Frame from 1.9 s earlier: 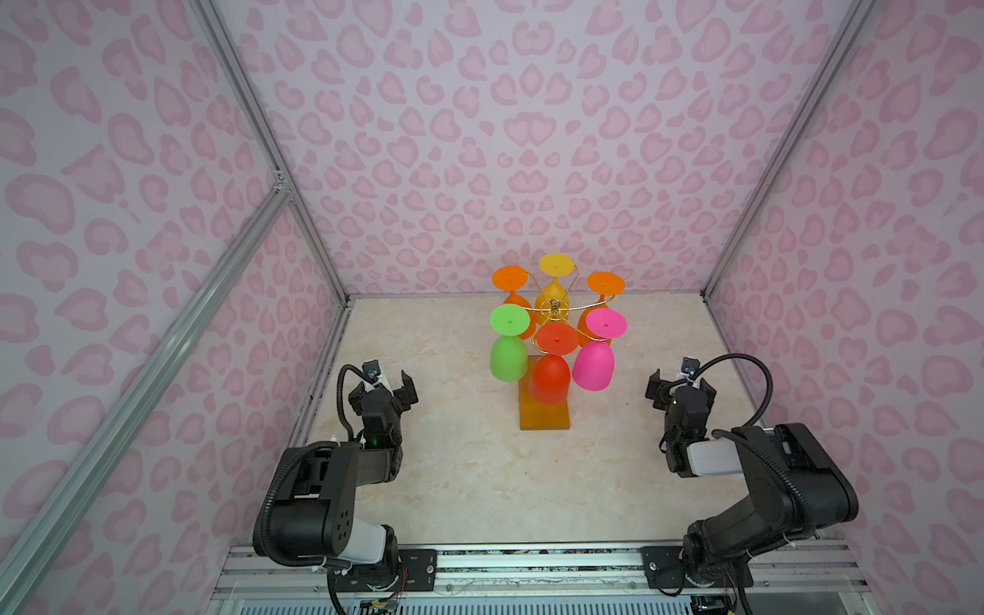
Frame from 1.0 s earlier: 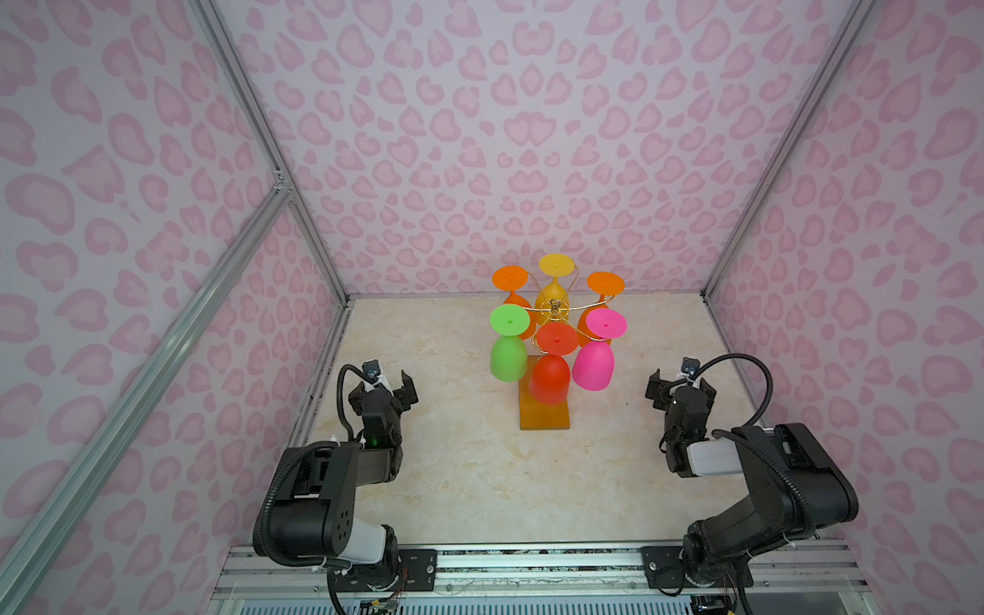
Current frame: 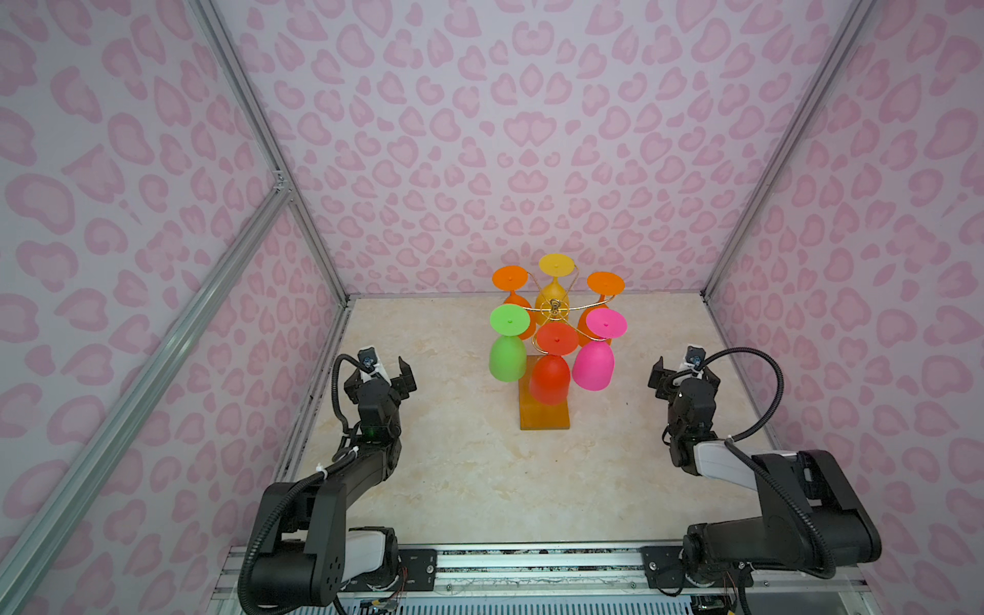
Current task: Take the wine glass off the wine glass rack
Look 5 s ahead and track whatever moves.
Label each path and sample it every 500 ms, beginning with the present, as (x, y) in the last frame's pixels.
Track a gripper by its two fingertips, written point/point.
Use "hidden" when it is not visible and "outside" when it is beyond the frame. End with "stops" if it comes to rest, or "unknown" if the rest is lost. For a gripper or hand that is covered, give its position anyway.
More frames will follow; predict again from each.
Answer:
robot's left gripper: (360, 370)/(400, 359) (373, 343)/(414, 335) (396, 342)/(435, 338) (403, 342)/(441, 339) (406, 343)/(444, 341) stops
robot's right gripper: (662, 359)/(702, 367) (672, 282)/(707, 292) (640, 262)/(653, 276) (620, 266)/(626, 278) (617, 271)/(620, 279) (612, 275)/(614, 280) (612, 275)/(613, 276) (613, 270)/(613, 270) (620, 273)/(620, 274) (619, 279)/(619, 279) (602, 276)/(602, 277)

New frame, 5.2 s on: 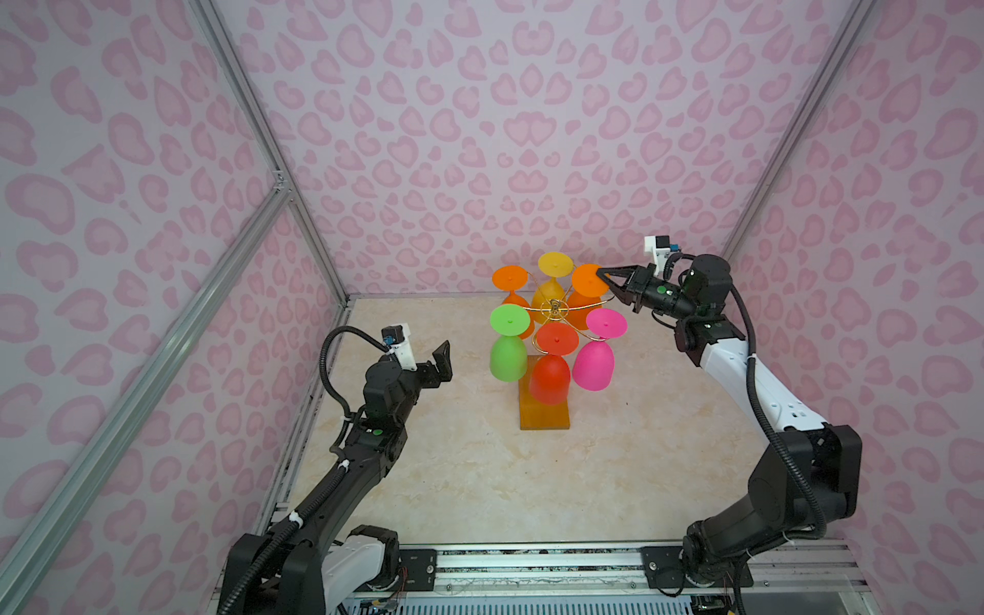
orange wine glass: (586, 297) (587, 283) (619, 280) (635, 274) (627, 263) (610, 259) (578, 264) (546, 270) (534, 269) stops
robot's left gripper: (410, 345)/(447, 343) (410, 345)/(447, 343) (410, 346)/(447, 344) (404, 321)/(444, 321) (448, 283)/(475, 296) (477, 275)/(492, 294) (492, 267)/(494, 288) (511, 271)/(508, 291) (512, 277)/(510, 287) stops
robot's right gripper: (598, 272)/(599, 272) (601, 259)/(601, 259) (625, 255)/(625, 255) (669, 253)/(669, 253) (678, 249)/(678, 249) (617, 254)/(617, 254) (594, 257)/(594, 257) (575, 262)/(574, 261) (584, 251)/(583, 251) (597, 242)/(597, 242) (602, 238)/(601, 238)

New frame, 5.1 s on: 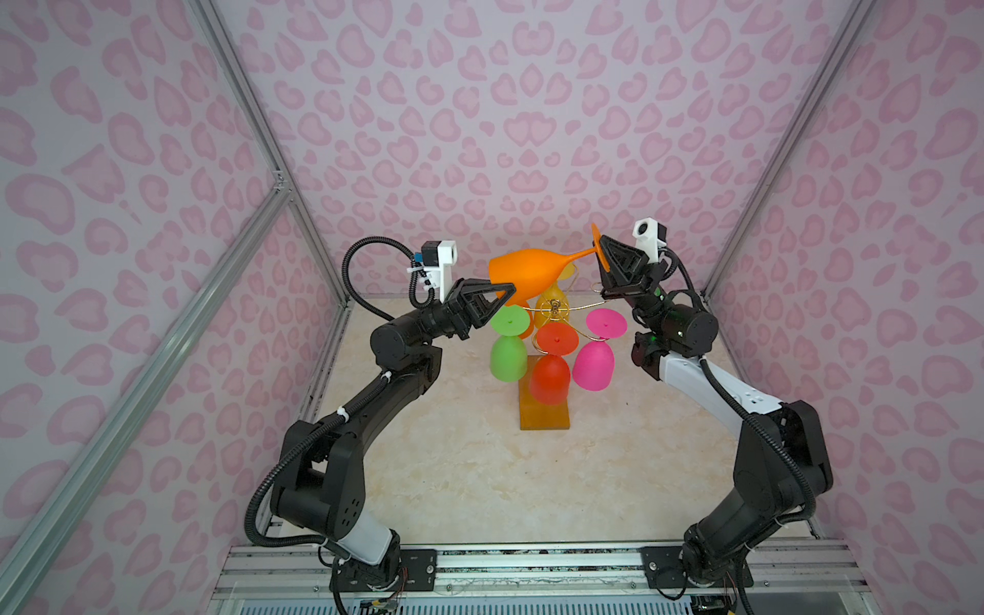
orange wine glass: (538, 269) (539, 275) (566, 308) (589, 361) (579, 406) (568, 425) (558, 439) (552, 448) (548, 454) stops
robot's left gripper: (513, 285)/(513, 287) (512, 290)/(512, 291) (540, 326)/(540, 328) (566, 383)/(567, 385) (558, 421)/(559, 423) (561, 440)/(561, 442) (558, 450)/(559, 452) (553, 460)/(553, 462) (549, 470)/(550, 472) (549, 461)/(552, 473) (551, 442)/(557, 465)
robot's right gripper: (603, 237)/(599, 239) (632, 224)/(615, 228) (682, 239)/(669, 243) (688, 261)/(678, 266) (692, 270)/(682, 274) (689, 271)/(679, 276) (683, 275)/(674, 281) (680, 280)/(671, 285) stops

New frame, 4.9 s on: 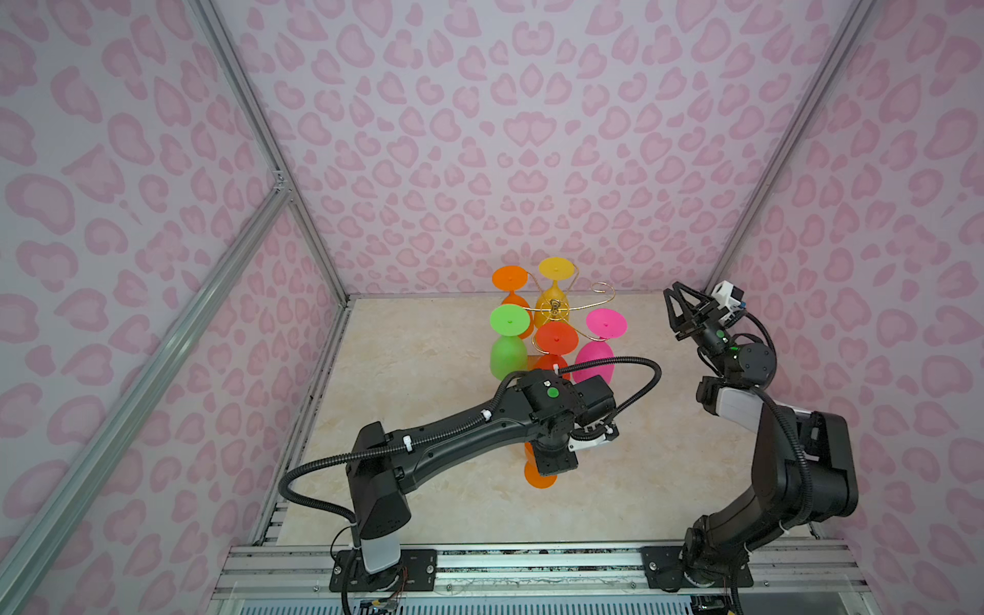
robot's left gripper: (550, 447)/(556, 469) (547, 419)/(554, 445) (477, 333)/(501, 355) (430, 305)/(456, 311) (425, 302)/(446, 302) (427, 310)/(447, 309) (435, 309)/(454, 308) stops
robot's right gripper: (676, 284)/(667, 289) (675, 284)/(667, 290) (661, 282)/(652, 287) (646, 289)/(646, 296) (626, 318)/(630, 325) (628, 315)/(631, 321) (620, 316)/(622, 322) stops

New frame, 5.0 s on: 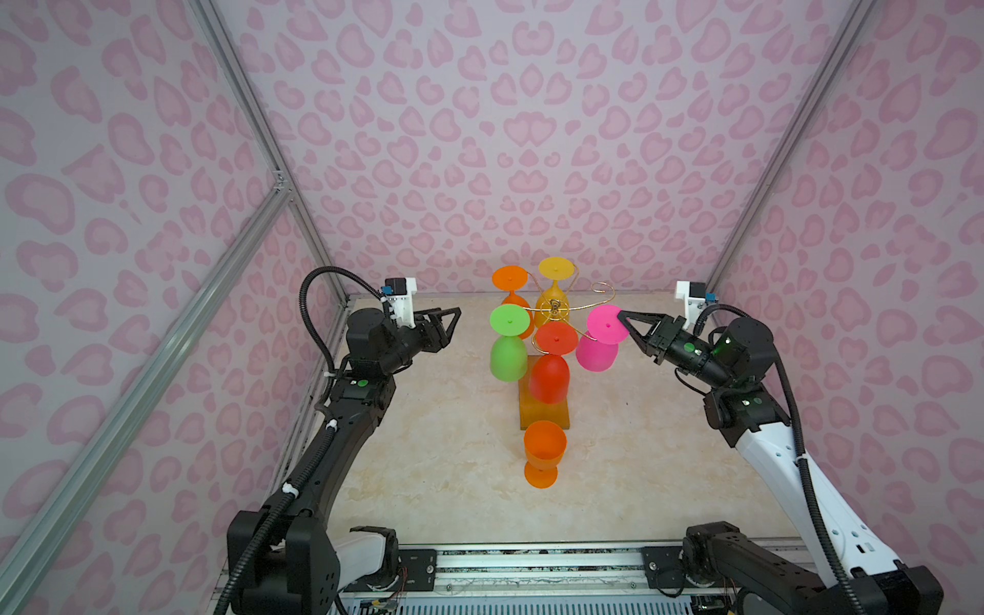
pink wine glass: (601, 338) (597, 347) (589, 341) (598, 332) (621, 321) (651, 303) (666, 272) (589, 260) (564, 262) (540, 264) (532, 267)
robot's left gripper: (441, 310)/(459, 311) (442, 311)/(460, 311) (443, 311)/(460, 311) (444, 312)/(461, 312) (445, 312)/(462, 313) (441, 305)/(458, 306) (464, 286)/(472, 291) (497, 278)/(497, 286) (505, 274)/(500, 282) stops
robot's right gripper: (619, 314)/(619, 314) (612, 324)/(612, 324) (603, 316)/(603, 316) (611, 305)/(611, 305) (641, 298)/(641, 299) (698, 290)/(698, 291) (695, 261)/(695, 261) (619, 248)/(619, 248) (602, 249)/(602, 249) (585, 248)/(585, 248) (591, 242)/(590, 242)

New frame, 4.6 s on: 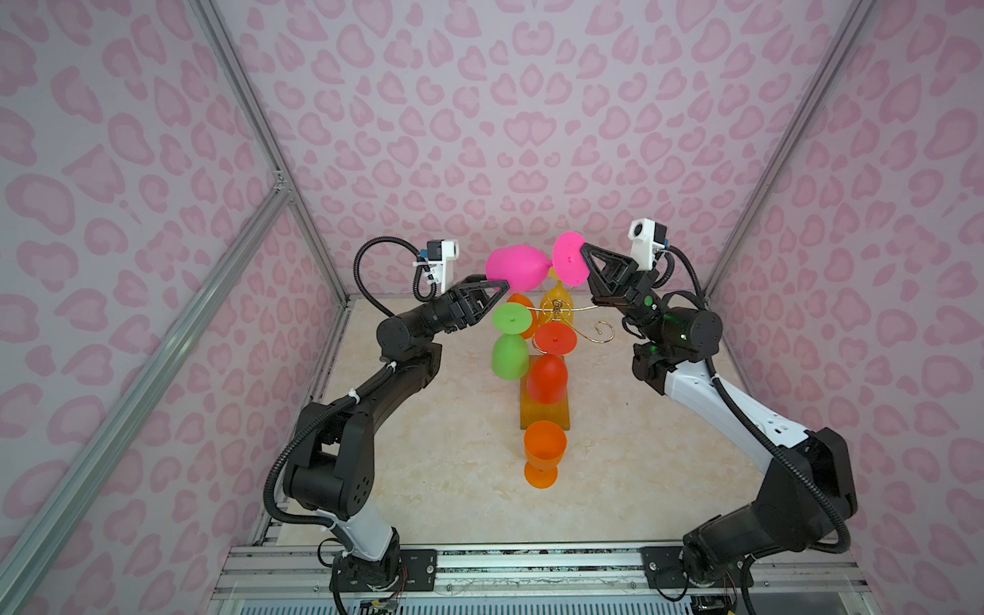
pink wine glass: (535, 264) (531, 268) (527, 271) (524, 278) (516, 302) (490, 353) (469, 379) (467, 388) (471, 403) (481, 427) (478, 444)
robot's left gripper: (512, 278)/(507, 285) (508, 281)/(505, 285) (504, 285)/(504, 286) (502, 290)/(501, 291) (489, 324)/(489, 326) (472, 378)/(473, 380) (460, 400)/(461, 401) (461, 403)/(462, 404) (466, 408)/(467, 409) (482, 431)/(483, 431) (488, 446)/(489, 447)
robot's right gripper: (583, 247)/(583, 247) (592, 241)/(592, 242) (593, 239)/(588, 241) (620, 236)/(608, 238) (644, 248)/(638, 250) (651, 267)/(651, 270) (651, 270)/(650, 273) stops

